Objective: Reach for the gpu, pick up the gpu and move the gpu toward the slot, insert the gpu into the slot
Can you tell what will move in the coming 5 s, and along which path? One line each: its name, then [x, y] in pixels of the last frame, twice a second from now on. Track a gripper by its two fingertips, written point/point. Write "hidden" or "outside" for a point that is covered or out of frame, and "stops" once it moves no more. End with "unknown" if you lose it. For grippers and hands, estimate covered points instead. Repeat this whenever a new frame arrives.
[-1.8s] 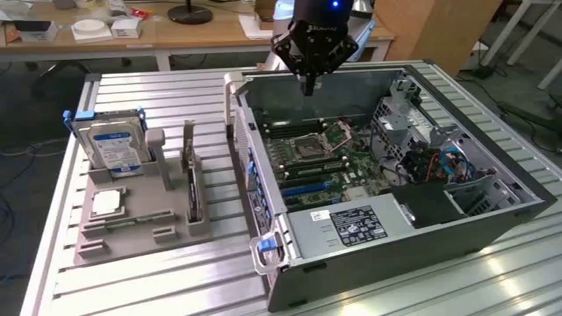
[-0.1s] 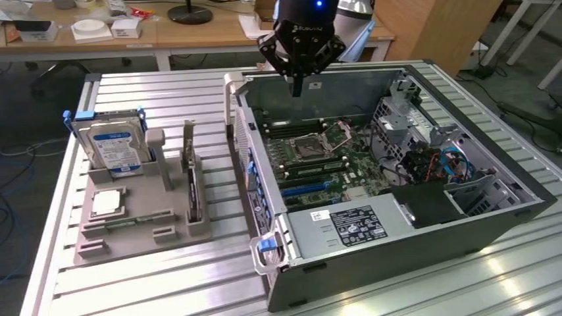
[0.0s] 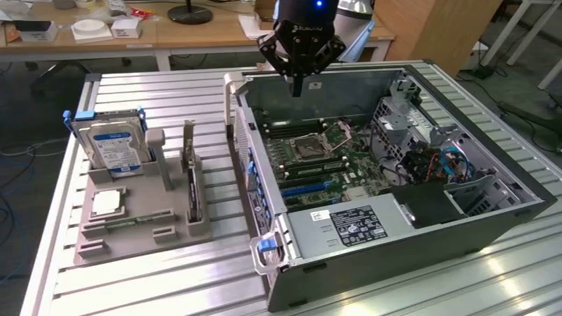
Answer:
gripper: [293, 95]/[293, 95] [289, 95]/[289, 95] [286, 95]/[286, 95] [282, 96]/[282, 96] [279, 96]/[279, 96] [275, 96]/[275, 96] [271, 97]/[271, 97] [267, 97]/[267, 97] [264, 97]/[264, 97] [260, 98]/[260, 98] [257, 98]/[257, 98]

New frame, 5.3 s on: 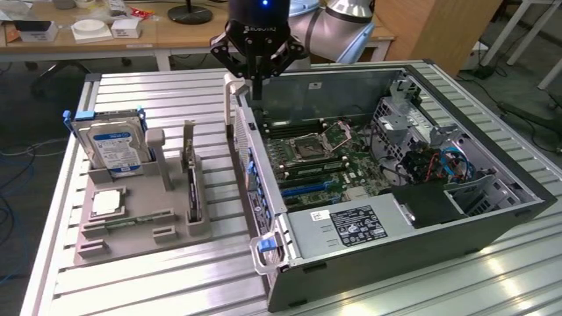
gripper: [255, 98]/[254, 98] [251, 99]/[251, 99] [247, 99]/[247, 99] [244, 99]/[244, 99] [240, 100]/[240, 100] [237, 100]/[237, 100] [233, 101]/[233, 101] [230, 101]/[229, 101] [226, 101]/[226, 101] [222, 102]/[222, 102] [218, 102]/[218, 102]

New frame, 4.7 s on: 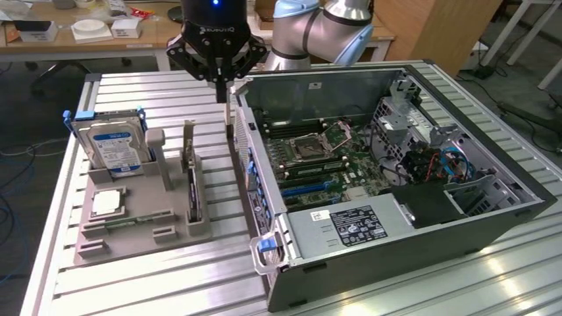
gripper: [221, 102]/[221, 102] [217, 102]/[217, 102] [213, 103]/[212, 103] [208, 103]/[208, 103] [204, 104]/[204, 104] [201, 104]/[201, 104] [196, 105]/[195, 105] [191, 105]/[191, 105] [187, 106]/[187, 106] [183, 106]/[182, 106] [178, 107]/[178, 107]

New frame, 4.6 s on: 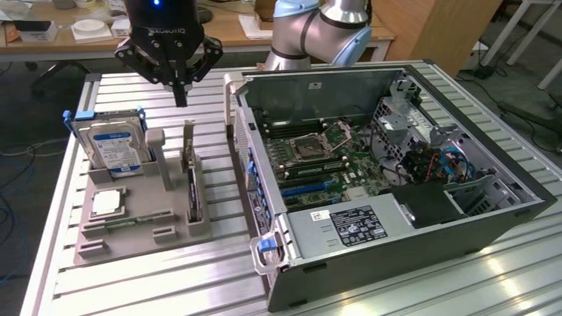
gripper: [182, 106]/[182, 106] [177, 107]/[177, 107] [174, 107]/[174, 107] [173, 107]/[173, 107] [173, 107]/[173, 107] [179, 107]/[168, 108] [186, 106]/[160, 107] [190, 105]/[155, 108] [189, 109]/[154, 112] [189, 113]/[155, 116] [189, 116]/[155, 119]

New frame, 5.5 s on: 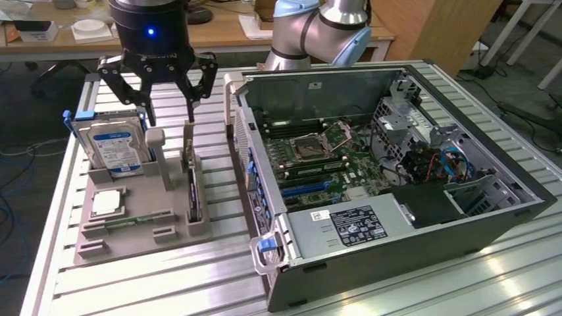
gripper: [190, 121]/[156, 124] [191, 125]/[157, 129] [191, 129]/[158, 133] [192, 132]/[159, 136] [192, 136]/[160, 140] [193, 138]/[161, 142] [194, 140]/[162, 144] [197, 140]/[165, 144] [198, 142]/[167, 146] [199, 144]/[168, 149] [200, 147]/[169, 151]

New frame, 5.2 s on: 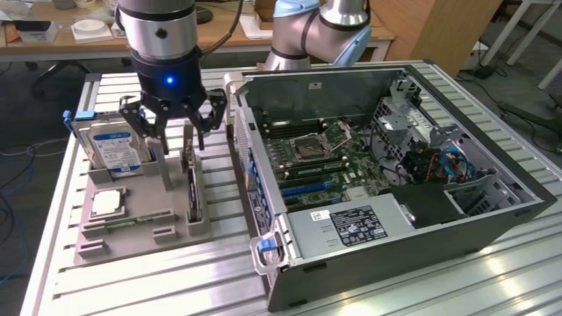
gripper: [200, 148]/[169, 152] [201, 150]/[170, 154] [201, 153]/[171, 157] [202, 155]/[171, 159] [202, 158]/[172, 162] [203, 161]/[173, 165] [203, 164]/[173, 169] [205, 167]/[175, 171] [207, 169]/[178, 173] [207, 171]/[178, 176] [208, 173]/[179, 178]

